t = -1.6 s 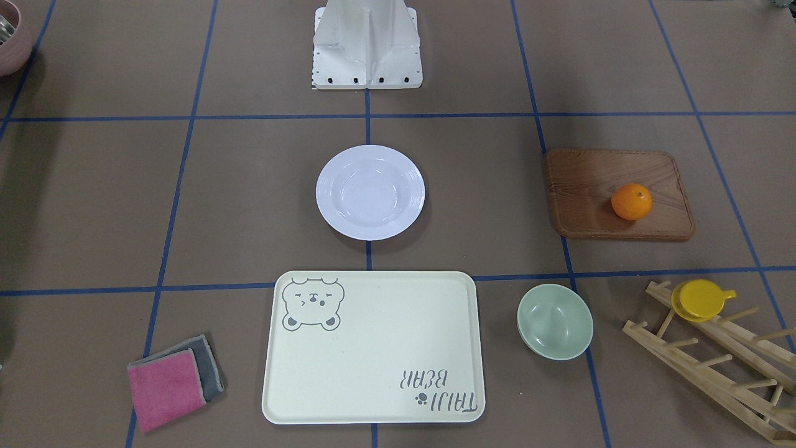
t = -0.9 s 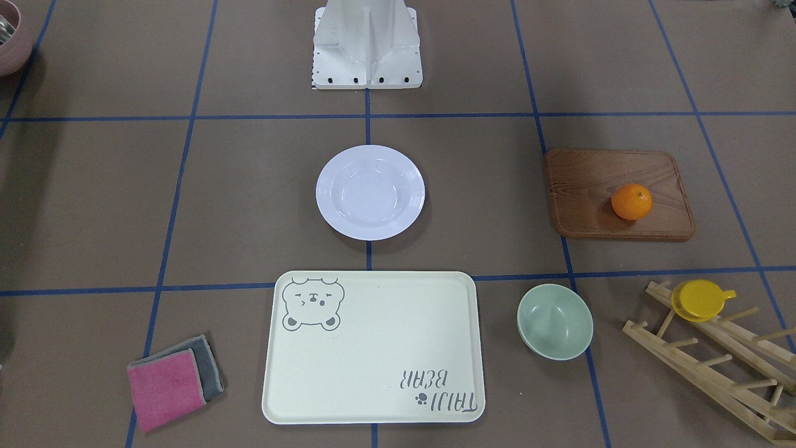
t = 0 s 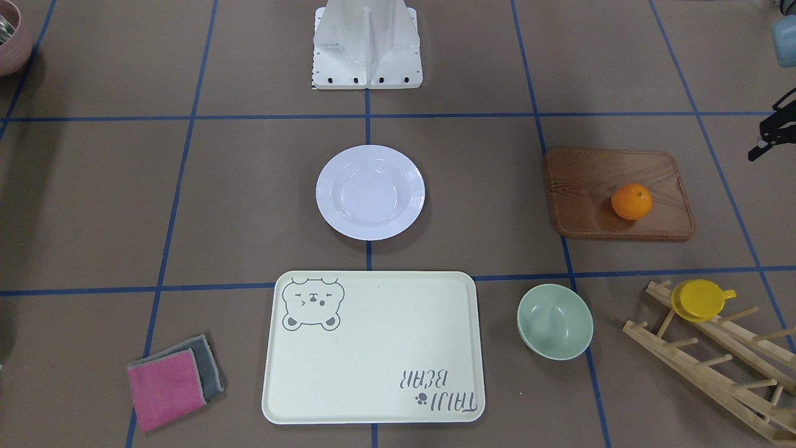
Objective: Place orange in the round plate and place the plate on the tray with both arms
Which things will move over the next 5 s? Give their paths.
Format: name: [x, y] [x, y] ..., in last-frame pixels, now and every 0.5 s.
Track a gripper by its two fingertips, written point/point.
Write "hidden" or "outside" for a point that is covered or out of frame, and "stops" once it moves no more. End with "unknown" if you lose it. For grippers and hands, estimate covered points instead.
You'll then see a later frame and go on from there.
orange: [632, 202] [632, 202] [632, 202] [631, 202] [631, 202] [613, 201] [576, 200] [503, 196] [410, 190] [379, 192] [366, 195]
robot's left gripper: outside/[754, 159] [731, 196]/[685, 179] [674, 200]/[630, 187] [658, 200]/[617, 186] [652, 205]/[612, 192] [642, 207]/[609, 195] [611, 202]/[578, 190] [519, 197]/[483, 189] [420, 190]/[385, 186] [387, 191]/[354, 188] [387, 191]/[345, 185]

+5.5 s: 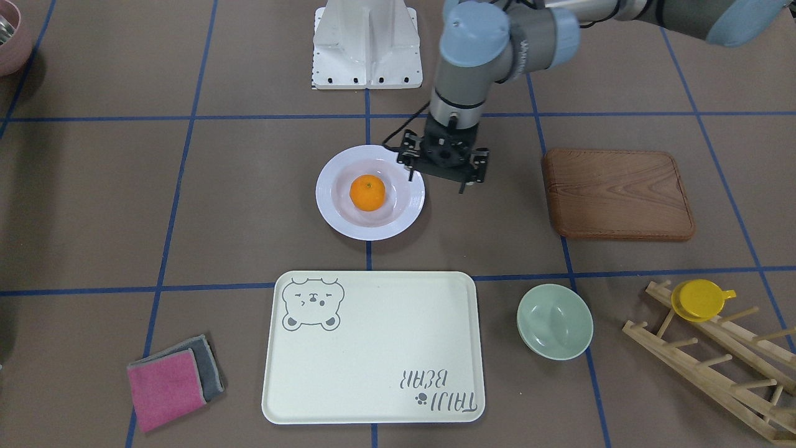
orange: [367, 193] [367, 193] [367, 193] [367, 193] [367, 193] [367, 193] [367, 193] [367, 193] [374, 198] [385, 206] [396, 214]
white round plate: [371, 192] [371, 192] [371, 192] [371, 192] [371, 192] [371, 192] [371, 192] [371, 192] [374, 194] [380, 197] [385, 200]
robot's left gripper: [461, 192]/[416, 181] [646, 196]/[594, 174] outside/[757, 151] outside outside outside outside outside outside stops
robot's right gripper: outside outside [92, 176]/[43, 188] [173, 163]/[135, 170] [240, 160]/[211, 163] [295, 157]/[272, 156] [337, 162]/[318, 160] [350, 172]/[331, 169] [352, 179]/[338, 177] [347, 183]/[342, 182] [349, 180]/[348, 180]

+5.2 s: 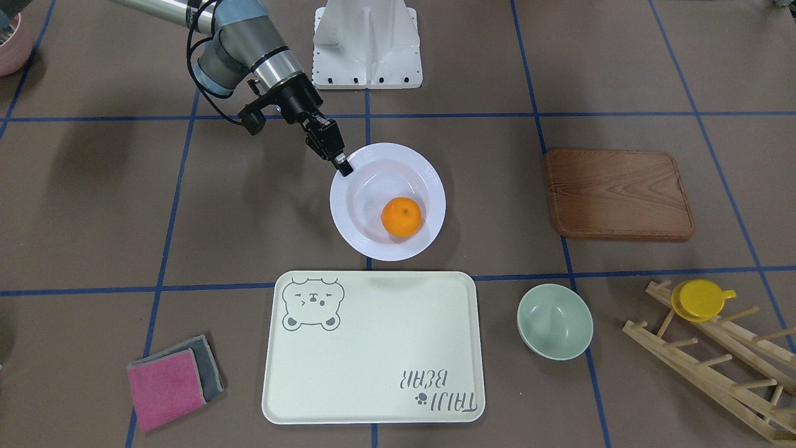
orange: [402, 218] [396, 276] [390, 334] [385, 381] [380, 376] stops
white round plate: [388, 202] [384, 257] [379, 313] [376, 359] stops
robot's right gripper: [349, 176]/[349, 176] [351, 208]/[351, 208] [352, 289]/[351, 289] [342, 320]/[341, 319] [349, 293]/[330, 290] [329, 260]/[286, 257] [294, 251]/[245, 250] [234, 255]/[182, 259] [133, 237]/[73, 251] outside outside

